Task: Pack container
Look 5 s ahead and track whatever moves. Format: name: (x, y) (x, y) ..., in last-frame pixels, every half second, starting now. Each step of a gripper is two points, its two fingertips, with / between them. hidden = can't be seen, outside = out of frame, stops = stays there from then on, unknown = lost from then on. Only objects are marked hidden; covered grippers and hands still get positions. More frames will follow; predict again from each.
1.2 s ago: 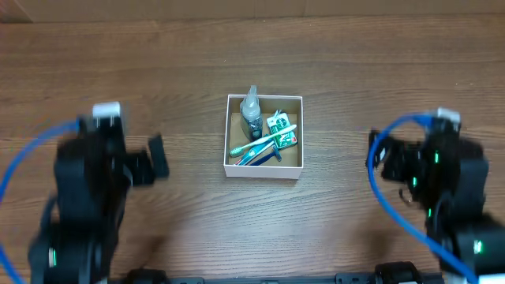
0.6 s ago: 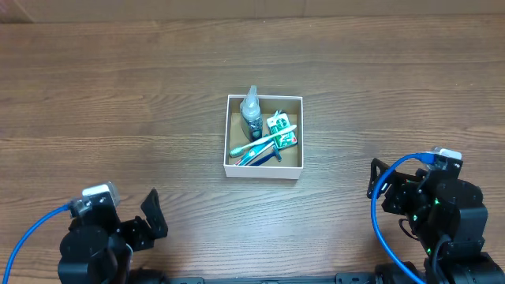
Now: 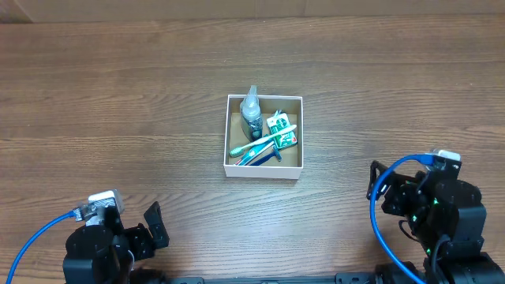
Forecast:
robot's left gripper: (110, 217)/(157, 205) (110, 217)/(157, 205) (110, 218)/(157, 205) (110, 218)/(157, 205) (110, 218)/(157, 205) (112, 201)/(159, 191) (132, 165)/(176, 166) (141, 164)/(184, 170) stops
robot's right gripper: (373, 164)/(416, 173) (370, 173)/(412, 175) (362, 158)/(402, 157) stops

